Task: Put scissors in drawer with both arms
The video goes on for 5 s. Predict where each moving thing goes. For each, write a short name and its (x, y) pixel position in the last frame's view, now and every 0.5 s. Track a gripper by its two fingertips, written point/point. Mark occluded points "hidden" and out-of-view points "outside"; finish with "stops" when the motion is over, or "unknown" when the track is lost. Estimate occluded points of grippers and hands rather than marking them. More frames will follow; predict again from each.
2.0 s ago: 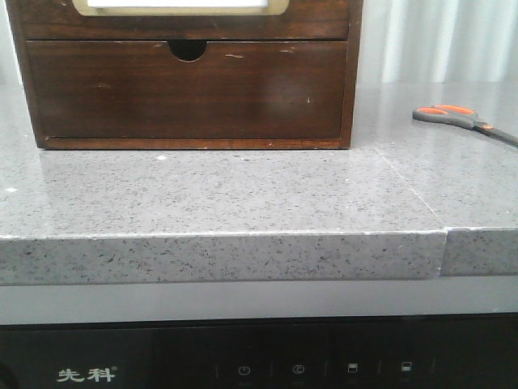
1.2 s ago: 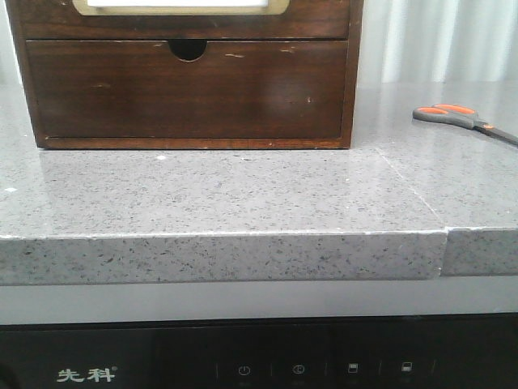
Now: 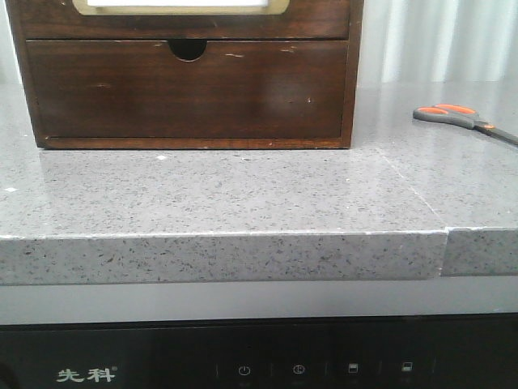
wooden drawer with white handle: (183, 16) (183, 16) (183, 16) (183, 16) (183, 16) (183, 16) (183, 16) (183, 17) (184, 19) (189, 22) (189, 31)
left gripper: outside outside outside outside (74, 60)/(71, 55) (102, 62)/(97, 1) (114, 24)/(110, 0) (113, 16)/(109, 0) (85, 17)/(82, 0) (41, 16)/(38, 0) (23, 63)/(19, 0)

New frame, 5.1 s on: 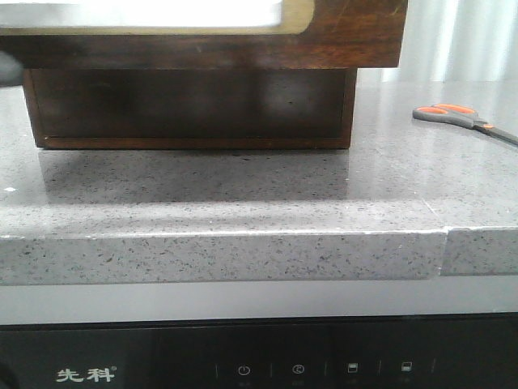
right gripper: outside outside outside outside outside (492, 119)/(516, 114) (480, 136)/(504, 132) (490, 136)/(499, 134) outside outside outside

